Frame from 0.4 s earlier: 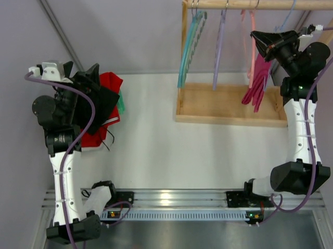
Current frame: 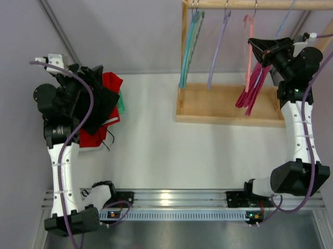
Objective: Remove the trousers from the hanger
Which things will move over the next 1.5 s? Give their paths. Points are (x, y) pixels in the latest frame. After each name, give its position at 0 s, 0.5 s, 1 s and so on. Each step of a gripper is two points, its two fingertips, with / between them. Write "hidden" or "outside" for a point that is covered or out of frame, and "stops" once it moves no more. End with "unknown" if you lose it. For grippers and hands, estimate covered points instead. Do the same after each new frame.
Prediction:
salmon pink hanger: (249, 50) (236, 46) (242, 47) (239, 45)
magenta trousers on blue hanger: (259, 80) (260, 76) (259, 79) (260, 73)
robot's left gripper: (78, 64)/(101, 66) (93, 72)/(114, 74) (140, 75)/(158, 85) (150, 106)/(166, 117)
robot's right gripper: (249, 39)/(249, 40) (255, 38)/(254, 52) (249, 61)/(260, 66) (234, 118)/(252, 113)

